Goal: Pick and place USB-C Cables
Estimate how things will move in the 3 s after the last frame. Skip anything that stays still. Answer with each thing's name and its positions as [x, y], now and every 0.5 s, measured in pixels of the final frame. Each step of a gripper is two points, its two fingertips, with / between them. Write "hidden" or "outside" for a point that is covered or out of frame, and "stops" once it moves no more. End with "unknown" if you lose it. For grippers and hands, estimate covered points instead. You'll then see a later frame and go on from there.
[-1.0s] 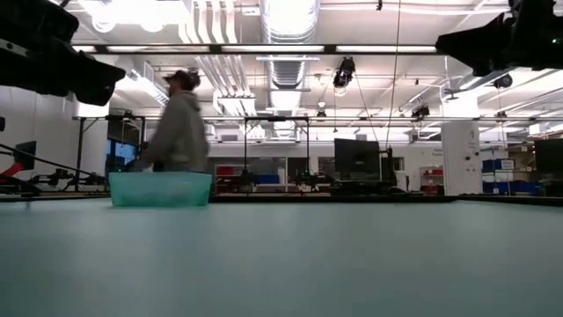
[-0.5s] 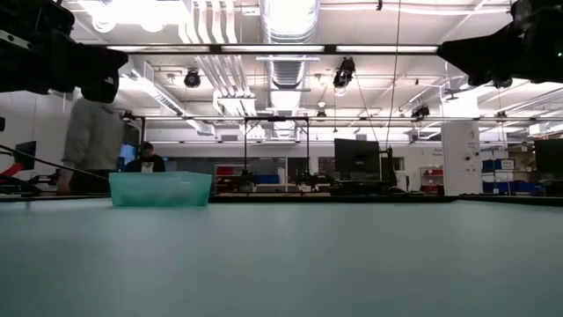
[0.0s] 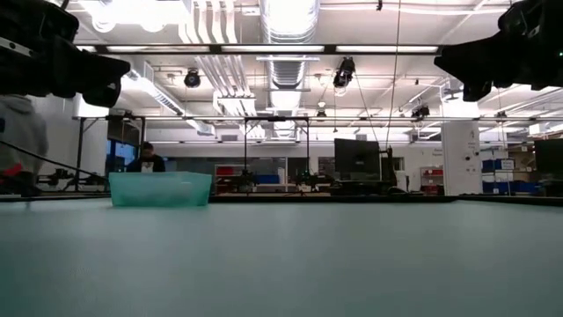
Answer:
robot's left gripper: [125, 76]/[125, 76] [126, 85]/[126, 85] [127, 94]/[127, 94] [127, 102]/[127, 102] stops

